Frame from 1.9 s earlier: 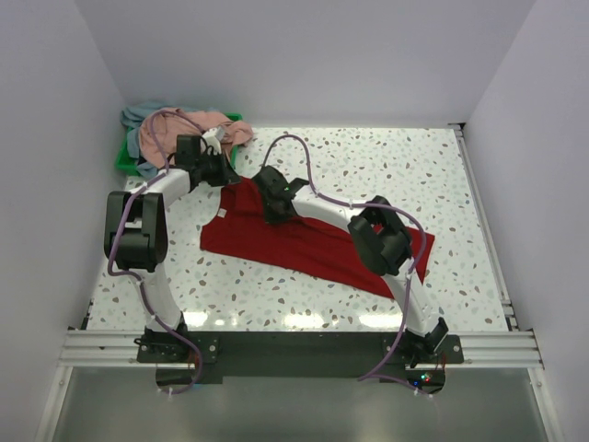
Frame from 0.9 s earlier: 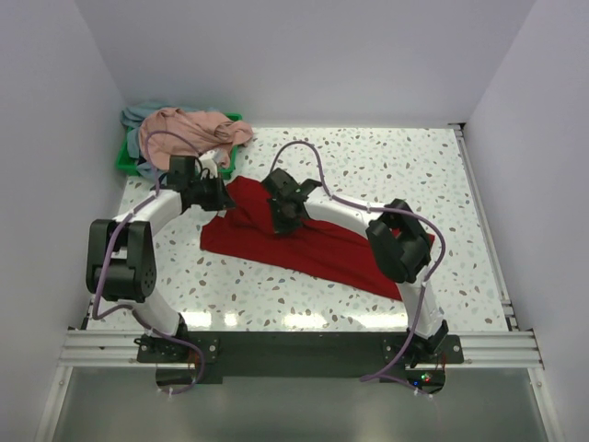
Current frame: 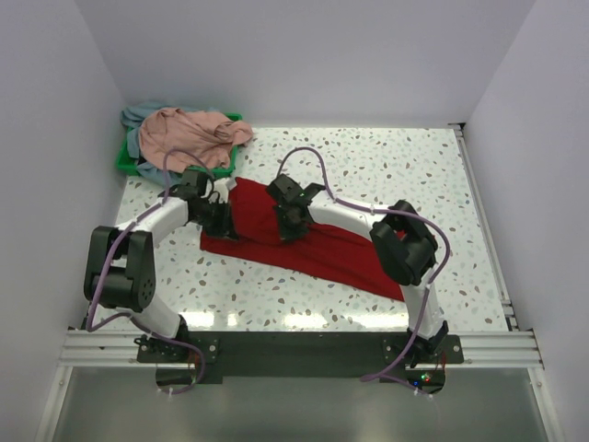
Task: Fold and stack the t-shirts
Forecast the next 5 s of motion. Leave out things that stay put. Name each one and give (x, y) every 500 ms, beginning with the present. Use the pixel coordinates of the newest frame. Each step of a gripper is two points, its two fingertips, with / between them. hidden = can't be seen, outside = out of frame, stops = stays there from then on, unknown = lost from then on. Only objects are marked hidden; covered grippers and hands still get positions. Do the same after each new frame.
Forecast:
red t-shirt: (309, 240) (309, 241) (310, 241) (310, 241) (310, 241) (313, 240) (318, 239) (323, 237) (340, 224) stops
robot's left gripper: (238, 239)/(238, 239) (227, 245)/(236, 246) (235, 219)/(245, 218) (244, 225)/(253, 222) (241, 221)/(250, 219) (241, 213)/(251, 211) (260, 209)/(270, 207) (272, 210)/(281, 209) (295, 181)/(304, 180) (300, 173)/(309, 172) (293, 184)/(303, 182)
robot's right gripper: (286, 241)/(286, 241) (289, 242)/(289, 242) (291, 245)/(291, 245) (293, 245)/(293, 245) (297, 246)/(297, 246) (293, 239)/(307, 237) (351, 230)/(365, 232) (380, 239)/(393, 242) (383, 249)/(396, 253) (387, 253)/(400, 258) (385, 274)/(394, 276)

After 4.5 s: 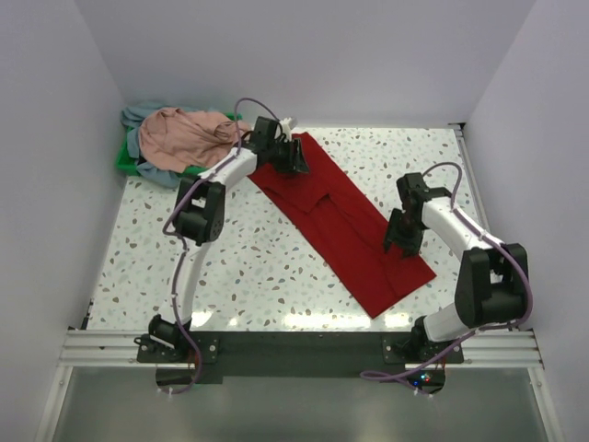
red t-shirt: (341, 221) (341, 221) (334, 226) (327, 230) (311, 229) stops
robot's left gripper: (299, 172)/(309, 171) (293, 185)/(303, 183) (297, 179)/(306, 177) (301, 174)/(310, 173) (297, 167)/(307, 167) (273, 145)/(286, 147) (254, 248)/(268, 251) (245, 280)/(260, 282) (256, 308)/(271, 309) (258, 307)/(271, 307) (266, 312)/(272, 312)
robot's right gripper: (387, 252)/(401, 257) (384, 274)/(393, 277) (364, 286)/(371, 288) (322, 301)/(329, 301) (285, 295)/(299, 294) (323, 305)/(341, 303) (332, 315)/(349, 313) (337, 320)/(346, 319) (334, 321)/(346, 320) (335, 324)/(351, 324) (338, 326)/(351, 325)

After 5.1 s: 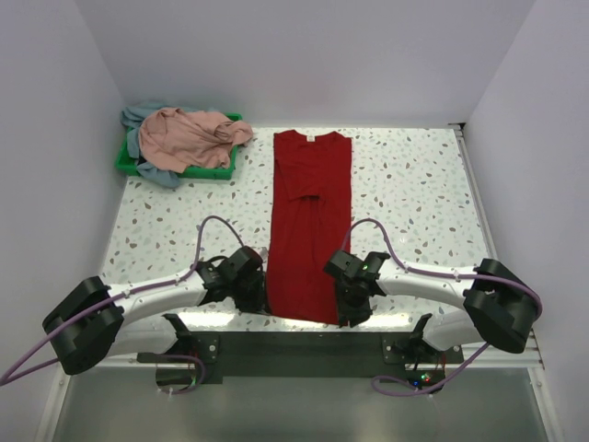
red t-shirt: (309, 228) (309, 228) (309, 226) (310, 219) (311, 206) (311, 197) stops
robot's left gripper: (267, 312)/(270, 312) (268, 312)/(268, 312) (266, 312)/(266, 312) (274, 288)/(274, 288) (278, 249)/(278, 249) (279, 212)/(279, 212) (278, 202)/(278, 202) (273, 201)/(280, 200) (262, 205)/(278, 203) (264, 239)/(279, 238) (263, 239)/(278, 238)
robot's right gripper: (340, 326)/(349, 325) (345, 325)/(345, 325) (347, 323)/(347, 323) (341, 299)/(341, 299) (344, 261)/(344, 261) (343, 216)/(343, 216) (346, 202)/(346, 202) (345, 196)/(348, 197) (343, 205)/(362, 208) (350, 247)/(363, 250) (346, 246)/(355, 248)

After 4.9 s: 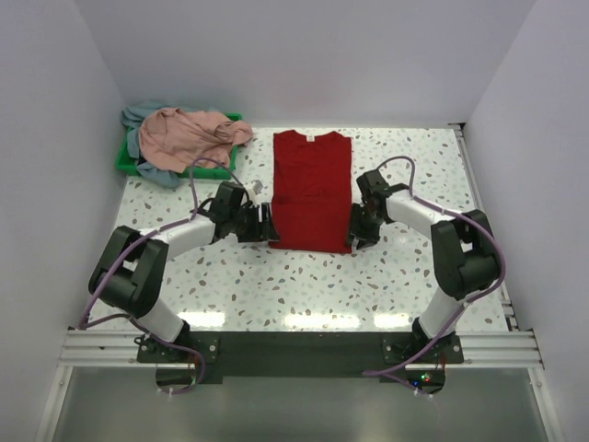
red t-shirt: (311, 192) (311, 192) (311, 192) (311, 192) (311, 193) (311, 200) (307, 213) (306, 229) (307, 230) (308, 226) (309, 222)
robot's left gripper: (263, 239)/(279, 238) (262, 238)/(277, 237) (264, 241)/(276, 240) (268, 246)/(277, 245) (275, 245)/(275, 245) (268, 251)/(268, 251) (264, 263)/(264, 263) (257, 277)/(257, 277) (260, 266)/(260, 266) (268, 261)/(268, 261) (269, 230)/(269, 230)
robot's right gripper: (346, 245)/(356, 247) (348, 250)/(351, 251) (347, 251)/(348, 251) (347, 251)/(347, 252) (347, 252)/(347, 252) (350, 258)/(350, 258) (351, 267)/(351, 267) (360, 277)/(360, 278) (363, 265)/(363, 265) (360, 248)/(360, 248) (356, 214)/(356, 214)

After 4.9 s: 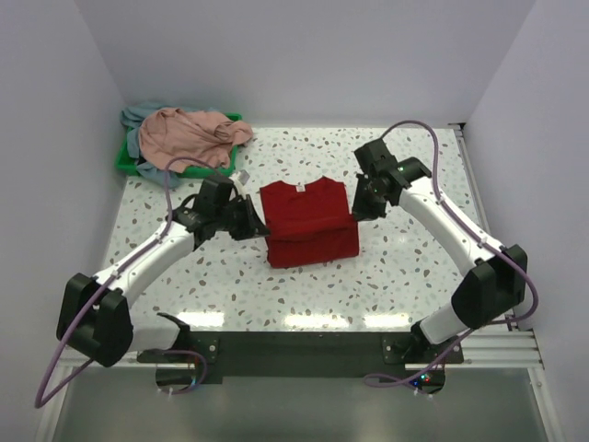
red t-shirt: (309, 223) (309, 218) (308, 210) (306, 208) (306, 208) (306, 208) (306, 208) (308, 207) (310, 207) (318, 205) (339, 197)
robot's left gripper: (269, 233)/(269, 233) (269, 211)/(269, 211) (267, 195)/(267, 195) (252, 173)/(269, 163) (258, 206)/(278, 200) (260, 216)/(277, 211) (268, 219)/(274, 217) (274, 217)/(276, 217) (276, 217)/(277, 216) (273, 213)/(289, 209) (264, 207)/(286, 203)
robot's right gripper: (357, 218)/(357, 218) (348, 193)/(348, 193) (343, 178)/(343, 178) (319, 153)/(338, 160) (323, 182)/(347, 187) (330, 196)/(353, 203) (332, 198)/(352, 206) (330, 195)/(348, 202) (333, 197)/(342, 200) (341, 200)/(341, 200) (371, 191)/(371, 191)

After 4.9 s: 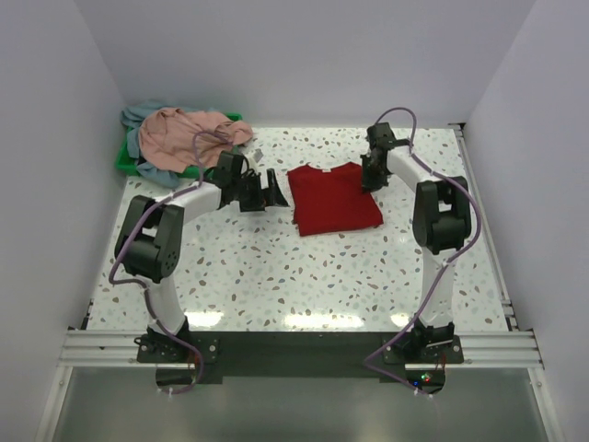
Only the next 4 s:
red t-shirt: (334, 199) (375, 185) (402, 173) (420, 165) (426, 163) stops
robot's left gripper: (265, 208)/(286, 204) (258, 205)/(281, 200) (253, 205)/(277, 200) (252, 205)/(277, 199) (250, 208)/(275, 202) (246, 196)/(272, 191) (228, 199)/(256, 196) (200, 212)/(230, 207) (197, 218)/(228, 214)
robot's right gripper: (367, 192)/(367, 192) (409, 180)/(409, 180) (431, 168)/(431, 168) (452, 157)/(452, 157) (448, 151)/(470, 157) (444, 156)/(470, 164) (388, 155)/(419, 161) (364, 206)/(396, 211) (371, 219)/(403, 223)

